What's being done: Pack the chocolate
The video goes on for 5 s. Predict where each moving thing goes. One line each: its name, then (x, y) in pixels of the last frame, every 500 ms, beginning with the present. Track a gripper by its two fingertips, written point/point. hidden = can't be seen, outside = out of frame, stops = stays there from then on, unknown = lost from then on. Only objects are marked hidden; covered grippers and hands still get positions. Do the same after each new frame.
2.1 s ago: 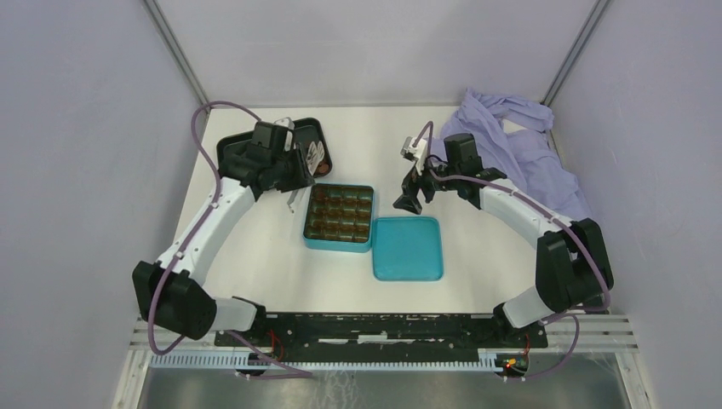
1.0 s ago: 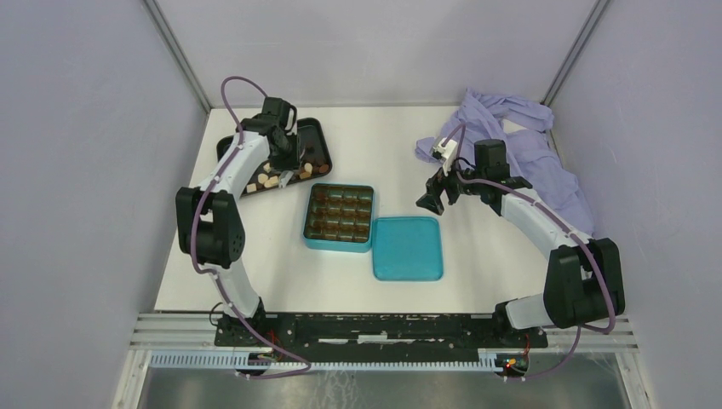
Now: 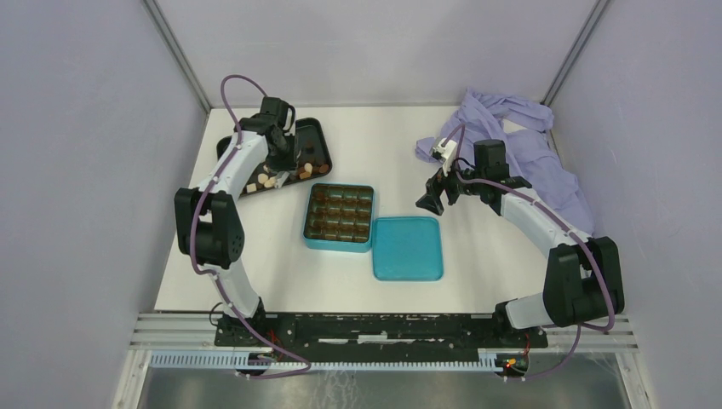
metal tongs: (290, 166) (288, 165) (288, 165) (290, 165) (291, 165) (291, 165) (290, 160) (294, 159) (298, 162) (300, 165) (308, 180)
brown chocolate piece: (298, 153) (298, 153) (298, 153) (298, 153) (298, 153) (298, 153) (297, 145) (305, 134) (314, 128) (321, 122) (333, 135)
robot's left gripper: (285, 173)/(293, 173) (284, 172)/(292, 172) (282, 169)/(291, 169) (286, 171)/(295, 170) (287, 173)/(297, 172) (290, 173)/(297, 172) (290, 170)/(298, 168) (294, 166)/(302, 164) (298, 161)/(305, 159) (301, 173)/(308, 171) (307, 189)/(313, 188)

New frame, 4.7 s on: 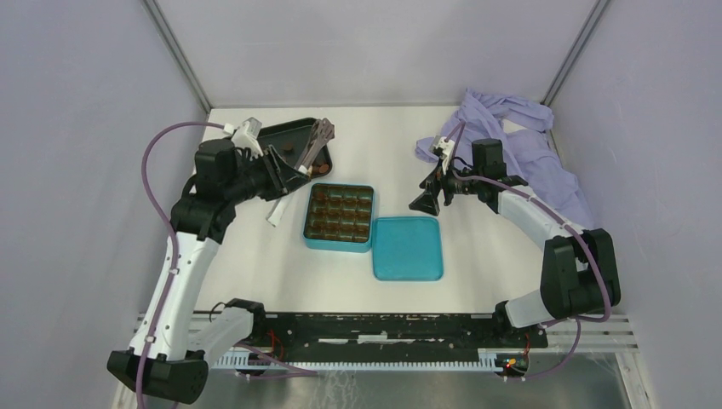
metal tongs: (302, 169) (311, 186) (321, 196) (318, 204) (315, 211) (317, 212) (318, 212) (301, 192) (279, 170) (258, 163) (253, 163)
brown chocolate piece: (326, 127) (337, 141) (346, 157) (339, 171) (331, 184) (332, 190) stops
robot's left gripper: (303, 179)/(309, 177) (312, 195)/(317, 194) (322, 204)/(328, 203) (310, 219)/(318, 217) (313, 220)/(320, 219) (317, 221)/(324, 220) (315, 221)/(324, 220) (316, 197)/(325, 196) (276, 177)/(283, 174) (254, 171)/(262, 167) (255, 167)/(263, 163)

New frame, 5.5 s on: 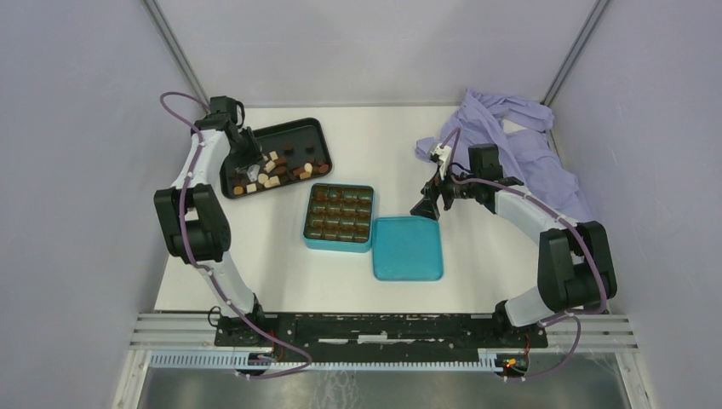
metal tongs: (254, 164) (255, 166) (256, 167) (255, 165) (253, 160) (255, 156) (260, 156) (275, 175) (288, 186) (311, 199) (330, 210)
white chocolate piece: (263, 158) (263, 158) (263, 158) (263, 156) hidden (261, 140) (268, 130) (288, 138) (305, 145) (329, 165) (347, 183)
robot's left gripper: (255, 170)/(264, 166) (256, 172)/(265, 167) (256, 174)/(266, 170) (256, 172)/(265, 168) (254, 168)/(262, 164) (254, 164)/(263, 160) (260, 165)/(268, 161) (275, 183)/(282, 179) (289, 195)/(296, 192) (322, 208)/(329, 207) (328, 218)/(337, 218)

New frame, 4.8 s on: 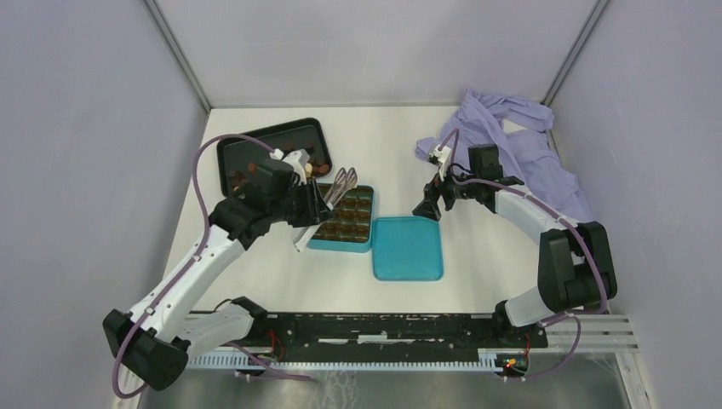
metal tongs: (327, 208) (332, 210) (334, 210) (335, 210) (335, 211) (334, 204) (330, 189) (283, 165) (279, 159) stops
white chocolate piece: (345, 179) (347, 184) (347, 187) (347, 188) (349, 193) stops
robot's left gripper: (324, 216)/(333, 215) (328, 218)/(338, 217) (330, 216)/(340, 216) (331, 217)/(341, 216) (331, 217)/(341, 217) (330, 217)/(341, 216) (328, 195)/(338, 194) (284, 173)/(293, 169) (277, 167)/(286, 164) stops

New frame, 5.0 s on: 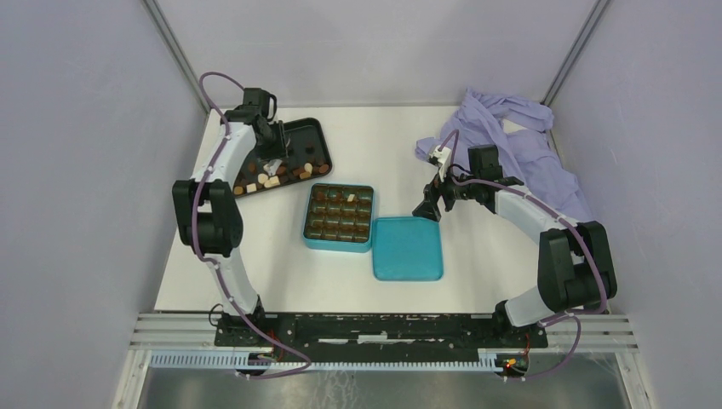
metal tongs: (278, 156) (278, 154) (279, 154) (279, 155) (278, 150) (295, 166) (327, 190) (343, 207) (345, 216) stops
dark chocolate piece: (288, 149) (288, 149) (288, 149) (288, 149) (287, 138) (313, 142) (349, 164) (364, 182) (364, 193) stops
robot's left gripper: (277, 162)/(286, 160) (274, 158)/(285, 156) (274, 162)/(286, 160) (275, 162)/(285, 161) (275, 156)/(285, 155) (291, 175)/(300, 173) (329, 203)/(338, 202) (340, 216)/(349, 216) (340, 222)/(350, 222) stops
robot's right gripper: (413, 213)/(423, 192) (413, 213)/(423, 193) (413, 213)/(423, 193) (413, 213)/(423, 193) (413, 213)/(423, 193) (413, 213)/(423, 193) (415, 209)/(429, 191) (420, 202)/(439, 189) stops

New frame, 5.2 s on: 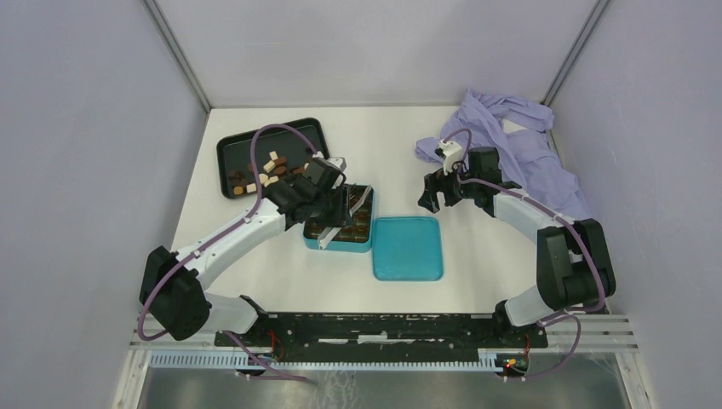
metal tongs: (344, 216) (337, 205) (324, 194) (292, 183) (269, 180) (251, 173) stops
robot's left gripper: (338, 222)/(350, 222) (339, 211)/(349, 211) (321, 200)/(332, 200) (288, 190)/(299, 189) (265, 184)/(278, 184) (245, 177)/(258, 177) (246, 182)/(258, 182) (248, 181)/(260, 181) stops

